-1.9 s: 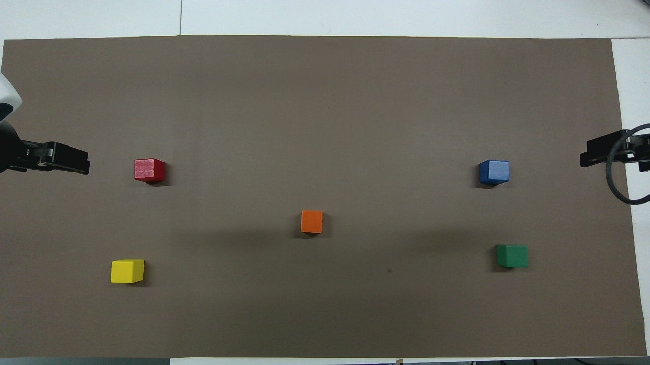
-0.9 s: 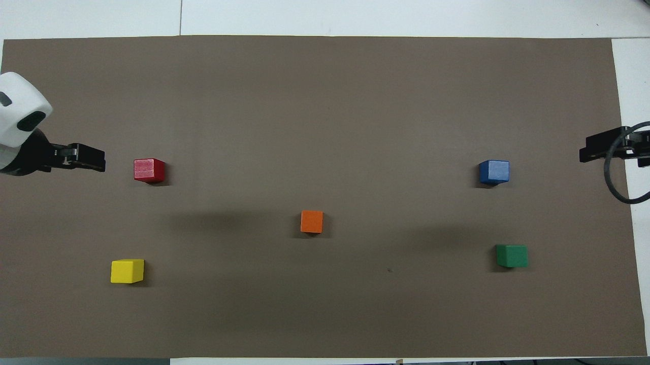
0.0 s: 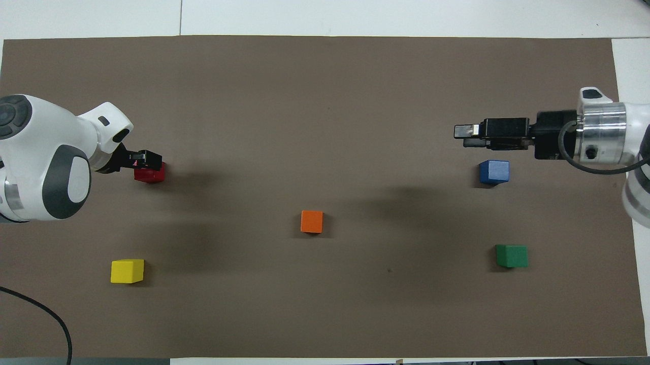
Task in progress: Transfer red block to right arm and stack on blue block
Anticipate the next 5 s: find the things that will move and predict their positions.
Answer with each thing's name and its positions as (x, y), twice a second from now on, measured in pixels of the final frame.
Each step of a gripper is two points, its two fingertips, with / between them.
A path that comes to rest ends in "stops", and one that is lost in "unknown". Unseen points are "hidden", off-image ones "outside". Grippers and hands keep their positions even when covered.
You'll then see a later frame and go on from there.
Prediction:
red block: (150, 170) (150, 170) (150, 170) (122, 180) (164, 213) (221, 181) (277, 176) (292, 174) (296, 174) (297, 168) (295, 163)
robot's left gripper: (152, 163)/(114, 163) (161, 165)/(125, 165) (158, 171)/(137, 172) (137, 172)/(112, 182) (180, 202)/(158, 233) (249, 161)/(248, 195) (284, 152)/(291, 186) (300, 158)/(309, 190) (302, 157)/(311, 188) (302, 147)/(311, 178) (301, 143)/(310, 173)
robot's right gripper: (462, 140)/(454, 132) (401, 165)/(417, 155) (354, 179)/(384, 164) (321, 173)/(353, 158) (303, 177)/(333, 161) (301, 175)/(330, 159) (295, 172)/(323, 156) (294, 170)/(322, 154) (290, 169)/(315, 152) (287, 158)/(301, 148) (286, 154)/(299, 144)

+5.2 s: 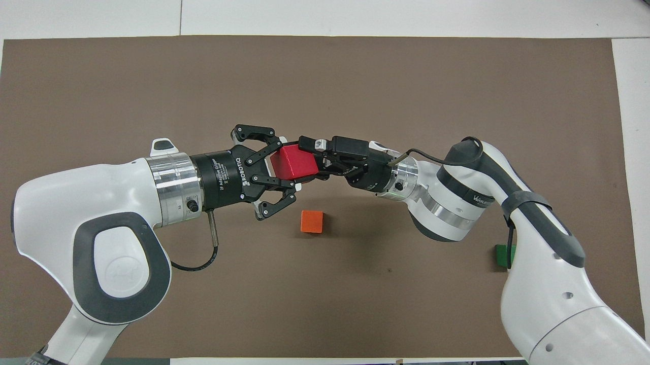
red block: (295, 162) (285, 162) (288, 141) (348, 145) (435, 161) (522, 178) (557, 169) (552, 143) (536, 141) (523, 154) (514, 164)
robot's left gripper: (299, 141)/(309, 172) (287, 124)/(305, 179) (238, 137)/(248, 193) (161, 138)/(167, 191) (126, 150)/(107, 195) (106, 141)/(66, 173) (107, 135)/(58, 154) (104, 175)/(49, 185) (113, 176)/(58, 185) (115, 170)/(62, 180) (118, 166)/(65, 176)
robot's right gripper: (285, 153)/(298, 142) (272, 153)/(285, 142) (275, 134)/(286, 116) (342, 132)/(344, 108) (452, 168)/(441, 152) (540, 169)/(516, 161) (596, 154)/(566, 151) (579, 120)/(551, 118) (553, 126)/(528, 125) (541, 141)/(517, 139) (530, 151)/(508, 149)

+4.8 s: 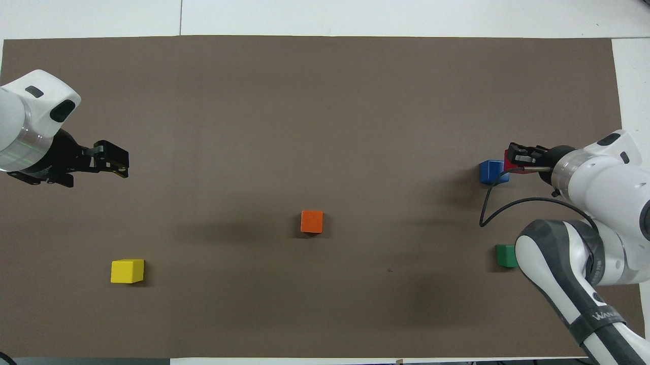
red block: (518, 161) (510, 166) (506, 168) stops
robot's left gripper: (118, 169)/(65, 178) (117, 166)/(64, 176) (116, 165)/(62, 174) (116, 165)/(62, 174) (119, 156)/(66, 165) (122, 158)/(70, 168) (122, 158)/(71, 168) (119, 157)/(66, 167) stops
robot's right gripper: (536, 148)/(513, 146) (524, 156)/(501, 153) (520, 155)/(499, 152) (519, 156)/(497, 153) (519, 156)/(497, 153) (519, 157)/(497, 154) (525, 159)/(492, 154) (537, 156)/(495, 150) (578, 185)/(530, 175) (623, 168)/(572, 162) (624, 167)/(572, 162)

